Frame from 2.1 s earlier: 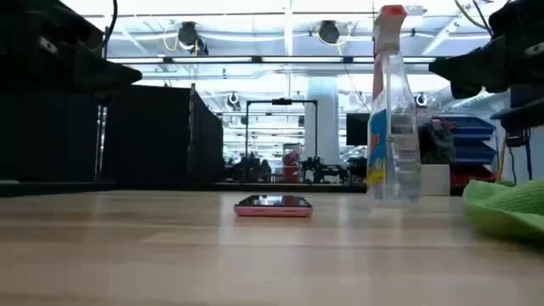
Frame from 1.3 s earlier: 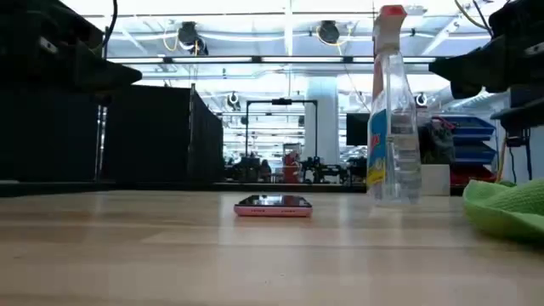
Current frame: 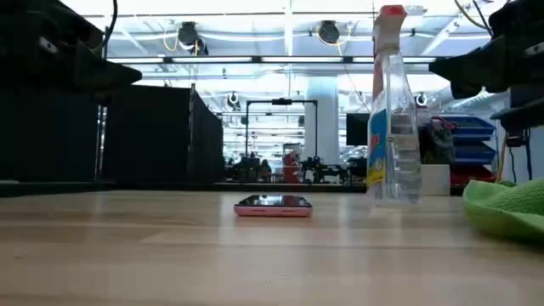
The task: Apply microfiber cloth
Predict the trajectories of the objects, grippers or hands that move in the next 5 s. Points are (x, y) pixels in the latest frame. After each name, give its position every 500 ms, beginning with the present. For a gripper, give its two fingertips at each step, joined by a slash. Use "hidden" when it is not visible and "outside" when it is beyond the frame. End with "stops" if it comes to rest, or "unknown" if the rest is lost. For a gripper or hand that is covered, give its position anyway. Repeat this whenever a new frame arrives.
pink smartphone: (273, 206) (273, 206) (273, 206) (273, 206) (273, 206) (273, 206) (268, 205) (256, 204) (248, 203) stops
left gripper: (142, 75)/(140, 76) (142, 75)/(140, 76) (142, 75)/(140, 76) (142, 75)/(140, 76) (142, 74)/(140, 76) (138, 84)/(136, 86) (138, 108)/(137, 109) (151, 131)/(148, 132) (173, 163)/(173, 163) (208, 200)/(213, 196) (232, 202)/(237, 200)
right gripper: (428, 66)/(430, 68) (428, 66)/(430, 68) outside outside outside (300, 179)/(314, 178) (285, 198)/(312, 200) (268, 193)/(299, 203) (257, 189)/(291, 206) (255, 188)/(291, 206) (254, 185)/(289, 206)

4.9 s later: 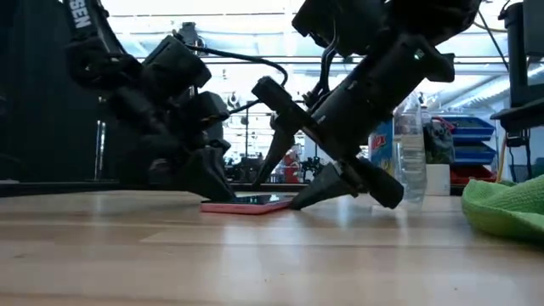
pink smartphone: (250, 203) (257, 201) (260, 186) (263, 171) (263, 106) (273, 18) (267, 0) (260, 0) (251, 0) (252, 2) (245, 9)
left gripper: (231, 202)/(236, 200) (233, 203)/(238, 200) (231, 173)/(236, 170) (230, 144)/(233, 141) (219, 37)/(217, 37) outside outside outside outside outside outside
right gripper: (254, 186)/(290, 206) (252, 182)/(287, 207) (250, 175)/(273, 193) (248, 168)/(259, 180) (252, 115)/(259, 121) (267, 22)/(273, 27) (264, 1)/(269, 4) outside outside outside outside

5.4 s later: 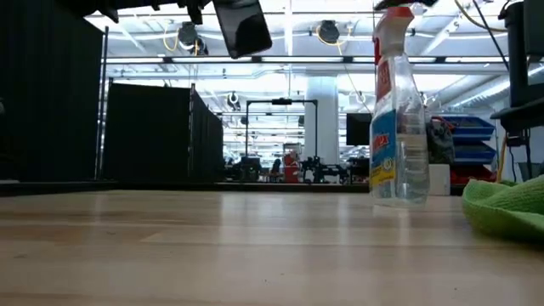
pink smartphone: (240, 15) (239, 16) (238, 17) (238, 17) (238, 17) (238, 19) (238, 20) (238, 22) (244, 31) (267, 65) (318, 90)
Windex spray bottle: (398, 116) (398, 116) (398, 116) (399, 116) (399, 116) (399, 116) (393, 116) (389, 116) stops
left gripper: outside outside outside outside outside outside outside outside outside (273, 31)/(271, 31) (326, 54)/(323, 54)
right gripper: outside outside (412, 38)/(419, 64) (419, 34)/(420, 63) (430, 26)/(422, 61) (420, 23)/(408, 55) (399, 24)/(390, 54) (384, 40)/(386, 61) (373, 47)/(378, 66) (383, 46)/(379, 71) (390, 37)/(379, 67)

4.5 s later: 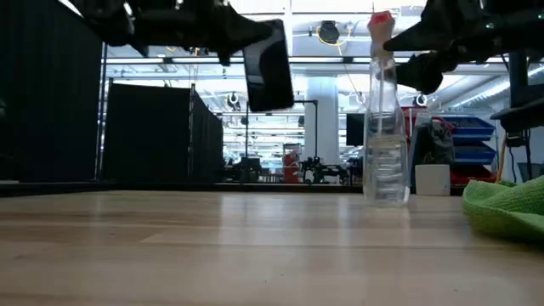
pink smartphone: (267, 65) (318, 90) (334, 88) (344, 88) (346, 88) (346, 88) (333, 80) (318, 80) (331, 87) (351, 86) (357, 90)
Windex spray bottle: (385, 116) (385, 116) (385, 116) (392, 116) (395, 116) (396, 116) (394, 116) (394, 116) (397, 116) (406, 116) (411, 115)
left gripper: (273, 31)/(271, 31) (326, 54)/(323, 54) (343, 48)/(341, 48) (355, 47)/(351, 47) (357, 47)/(354, 47) (357, 47)/(354, 47) (343, 42)/(340, 42) (329, 47)/(326, 47) (342, 53)/(340, 53) (363, 49)/(359, 49) (371, 50)/(367, 50)
right gripper: (383, 46)/(379, 71) (390, 37)/(379, 67) (391, 39)/(379, 67) (383, 36)/(383, 63) (375, 35)/(375, 60) (372, 35)/(371, 60) (371, 35)/(366, 61) (372, 34)/(366, 62) (377, 33)/(370, 62) (381, 35)/(381, 61) (384, 36)/(384, 62)

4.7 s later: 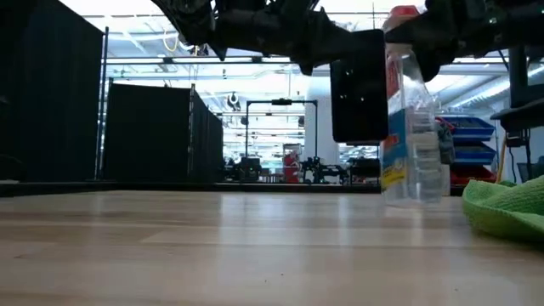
pink smartphone: (359, 86) (355, 93) (352, 99) (363, 111) (382, 128) (378, 123) (370, 113) (366, 132) (366, 147) (363, 147) (358, 148)
Windex spray bottle: (410, 116) (412, 115) (414, 115) (413, 115) (418, 115) (418, 116) (418, 116) (420, 116) (421, 116) (419, 116) (415, 116)
left gripper: (371, 48)/(367, 48) (371, 52)/(367, 52) (371, 56)/(367, 56) (376, 72)/(373, 71) (393, 85)/(390, 84) (391, 81)/(388, 80) (386, 71)/(383, 70) (388, 88)/(385, 88) (390, 104)/(387, 103) (386, 105)/(382, 105) (378, 110)/(376, 108)
right gripper: (382, 37)/(385, 61) (384, 36)/(384, 63) (386, 36)/(382, 65) (387, 35)/(386, 65) (387, 38)/(392, 65) (388, 37)/(386, 61) (393, 45)/(394, 65) (405, 69)/(416, 80) (425, 110)/(435, 118) (422, 91)/(434, 107) (420, 105)/(430, 120)

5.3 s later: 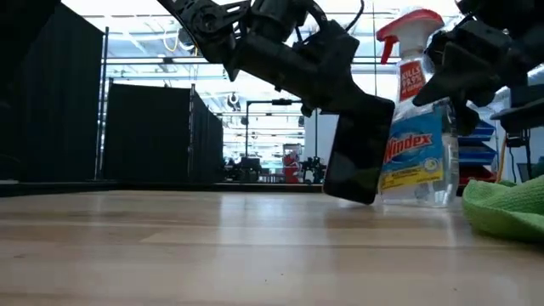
pink smartphone: (359, 147) (358, 148) (358, 148) (351, 144) (317, 90) (315, 88) (313, 85) (313, 86) (313, 86) (319, 73) (347, 71)
left gripper: (380, 109)/(377, 107) (379, 110)/(376, 108) (379, 110)/(376, 108) (374, 106)/(371, 105) (339, 55)/(337, 54) (336, 53)/(334, 51) (334, 51)/(331, 49) (333, 51)/(330, 50) (332, 52)/(330, 50) (332, 42)/(329, 41) (353, 41)/(350, 40)
right gripper: (414, 102)/(429, 117) (432, 128)/(442, 146) (431, 122)/(436, 155) (439, 140)/(434, 162) (428, 49)/(422, 69) (433, 37)/(420, 58) (437, 24)/(418, 48) (423, 28)/(410, 49) (409, 32)/(398, 51) (404, 31)/(390, 53) (403, 31)/(388, 54)

